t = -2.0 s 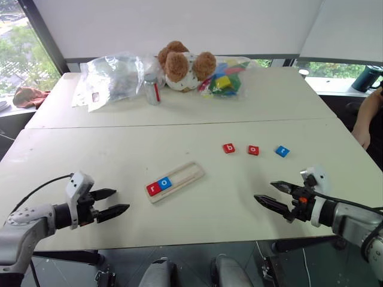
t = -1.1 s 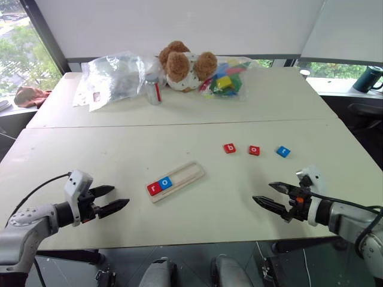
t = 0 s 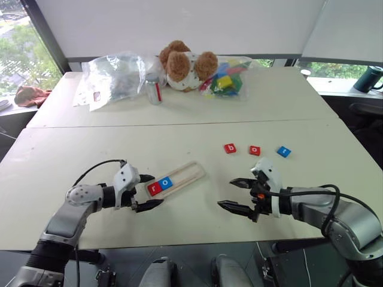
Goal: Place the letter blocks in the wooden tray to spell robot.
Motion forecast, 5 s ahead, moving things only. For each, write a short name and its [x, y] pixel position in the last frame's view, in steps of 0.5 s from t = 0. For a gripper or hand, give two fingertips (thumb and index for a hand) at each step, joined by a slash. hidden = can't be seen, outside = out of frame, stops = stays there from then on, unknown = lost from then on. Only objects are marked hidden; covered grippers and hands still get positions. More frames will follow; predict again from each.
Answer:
wooden tray: [175, 182] [178, 180] [194, 182] [211, 183] stops
red letter r block: [154, 189] [157, 185] [172, 183] [190, 180] stops
blue letter o block: [165, 183] [169, 181] [184, 181] [202, 180] stops
red letter b block: [229, 148] [233, 149] [232, 149] [230, 148] [230, 148] [228, 148] [240, 156] [266, 181] [269, 184] [269, 184] [249, 175]
left gripper: [155, 178]/[164, 200] [158, 177]/[166, 196] [174, 174]/[178, 195] [191, 172]/[191, 195] [142, 142]/[151, 162] [141, 143]/[154, 163] [156, 149]/[166, 170] [177, 154]/[183, 178] [166, 160]/[172, 184] [162, 164]/[167, 190] [159, 164]/[165, 189]
right gripper: [229, 182]/[217, 203] [237, 181]/[224, 200] [256, 168]/[238, 182] [274, 154]/[251, 163] [237, 141]/[220, 147] [234, 142]/[219, 147] [246, 152]/[233, 154] [274, 178]/[257, 176] [288, 155]/[262, 167] [275, 173]/[267, 194] [252, 167]/[248, 184]

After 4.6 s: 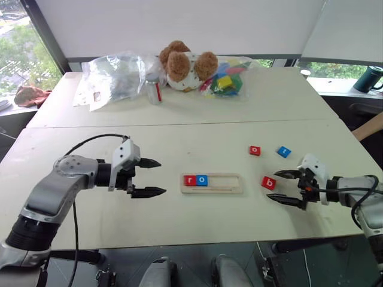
red letter b block: [269, 184] [244, 172] [224, 166] [218, 175] [215, 179] [210, 181] stops
left gripper: [162, 165]/[167, 191] [159, 164]/[164, 188] [156, 163]/[162, 187] [158, 165]/[164, 189] [159, 164]/[166, 188] [159, 164]/[167, 188] [161, 165]/[168, 188] [161, 165]/[169, 188] [163, 163]/[171, 186] [170, 156]/[178, 181] [176, 149]/[182, 175]
right gripper: [274, 174]/[266, 195] [247, 165]/[243, 181] [225, 159]/[224, 172] [219, 168]/[219, 181] [215, 173]/[215, 186] [211, 173]/[211, 187] [209, 173]/[210, 187] [209, 170]/[209, 186] [222, 150]/[217, 173] [275, 126]/[254, 136] [261, 149]/[242, 152]

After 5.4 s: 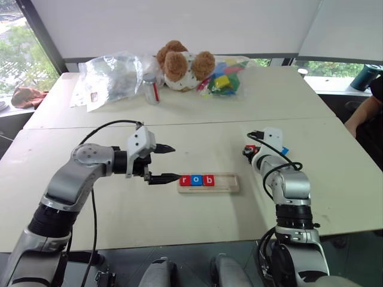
red letter o block: [251, 149] [268, 169] [276, 181] [277, 181] [278, 181] [277, 180] [227, 166] [225, 173] [224, 177] [223, 180] [224, 183]
left gripper: [176, 150]/[182, 176] [193, 157]/[195, 185] [200, 162]/[200, 190] [191, 164]/[192, 193] [182, 165]/[183, 195] [181, 163]/[183, 193] [165, 163]/[169, 190] [165, 164]/[169, 191] [166, 164]/[171, 190] stops
right gripper: [257, 148]/[244, 150] [274, 168]/[261, 169] [287, 178]/[266, 175] [283, 175]/[271, 185] [279, 172]/[276, 195] [277, 174]/[274, 186] [226, 159]/[227, 172] [224, 166]/[225, 179] [224, 170]/[224, 184] [222, 171]/[222, 186] [219, 165]/[220, 185]
human hand: [355, 138]/[349, 135] [354, 137]/[348, 135] [358, 139]/[352, 138] [358, 139]/[352, 137] [358, 139]/[352, 136] [357, 138]/[351, 136] [364, 140]/[358, 138] [363, 140]/[357, 138] [362, 139]/[356, 137] [361, 138]/[355, 136] [359, 137]/[353, 135]

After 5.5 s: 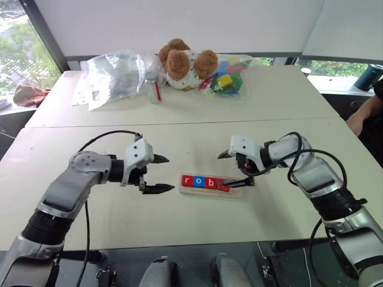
red letter o block: [224, 185] [223, 185] [222, 185] [220, 184] [220, 184] [220, 184] [220, 183] [221, 183] [218, 183] stops
blue letter t block: hidden hidden hidden hidden hidden hidden hidden [286, 152] [281, 150] [281, 150] [275, 150]
left gripper: [169, 161]/[175, 187] [170, 161]/[176, 186] [171, 160]/[176, 186] [171, 161]/[176, 186] [171, 161]/[177, 186] [172, 160]/[178, 185] [173, 159]/[179, 185] [182, 153]/[187, 179] [189, 152]/[194, 179] [187, 155]/[193, 180] [186, 155]/[193, 180]
right gripper: [217, 158]/[218, 184] [231, 159]/[231, 185] [230, 160]/[230, 185] [225, 157]/[226, 183] [226, 152]/[225, 179] [232, 142]/[227, 167] [238, 132]/[229, 155] [276, 119]/[255, 133] [300, 147]/[280, 150] [288, 153]/[271, 152] [281, 149]/[269, 150]
human hand: [358, 136]/[352, 135] [357, 136]/[351, 134] [358, 136]/[352, 134] [357, 135]/[351, 134] [356, 135]/[350, 133] [356, 135]/[351, 133] [357, 135]/[352, 133] [359, 136]/[354, 134] [354, 135]/[348, 133] [355, 136]/[349, 134] [349, 134]/[344, 132]

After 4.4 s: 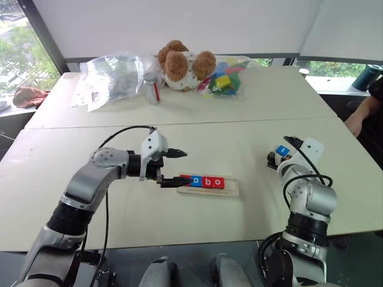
blue letter t block: [282, 151] [277, 148] [268, 155] [256, 172] [255, 176] [256, 176] [256, 176] [233, 169] [234, 174] [234, 180] [234, 185]
left gripper: [187, 155]/[193, 181] [186, 154]/[193, 180] [186, 155]/[192, 181] [186, 158]/[191, 184] [179, 160]/[182, 188] [175, 160]/[178, 187] [173, 160]/[177, 188] stops
right gripper: [290, 154]/[271, 153] [283, 148]/[271, 148] [275, 154]/[262, 157] [265, 171]/[245, 171] [263, 156]/[247, 172] [260, 161]/[254, 182] [256, 170]/[253, 182] [233, 162]/[232, 175] [234, 168]/[233, 181] [234, 173]/[233, 187] [234, 178]/[234, 191]
human hand: [356, 137]/[351, 135] [349, 135]/[344, 132] [349, 134]/[344, 132] [353, 136]/[348, 134] [357, 139]/[351, 136] [358, 139]/[352, 137] [358, 139]/[352, 136] [361, 140]/[355, 137] stops

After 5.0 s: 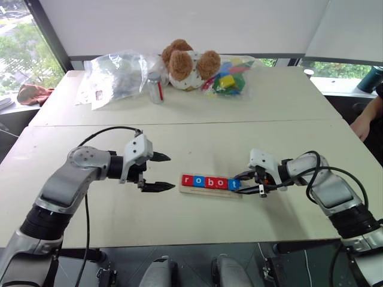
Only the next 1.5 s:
right gripper: [234, 178]/[234, 191] [232, 172]/[232, 199] [231, 177]/[231, 202] [228, 180]/[228, 207]

